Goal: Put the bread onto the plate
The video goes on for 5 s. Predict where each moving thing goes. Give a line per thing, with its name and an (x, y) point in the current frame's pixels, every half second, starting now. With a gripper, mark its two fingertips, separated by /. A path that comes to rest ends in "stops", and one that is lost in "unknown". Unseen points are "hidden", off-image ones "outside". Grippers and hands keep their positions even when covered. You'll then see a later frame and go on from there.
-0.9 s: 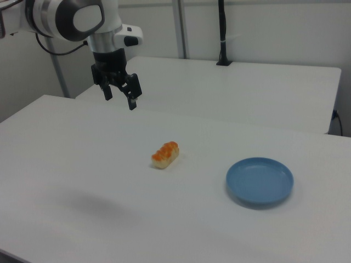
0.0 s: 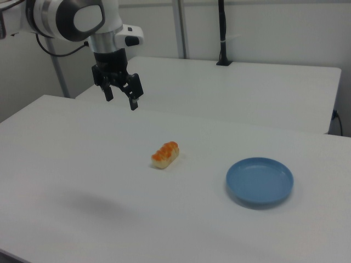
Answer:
golden bread loaf: (165, 155) (165, 155) (165, 155) (165, 155) (174, 152) (186, 148) (213, 155) (246, 167) (251, 171) (250, 174) (250, 174)
gripper: (134, 108)/(111, 100) (149, 113)/(127, 107) (170, 126)/(149, 121) (178, 149)/(160, 144) (172, 158)/(159, 154) (180, 152)/(172, 149) (223, 150)/(211, 149) (256, 166)/(244, 166) (261, 170)/(247, 169) (268, 166)/(241, 165) (245, 138)/(219, 131)

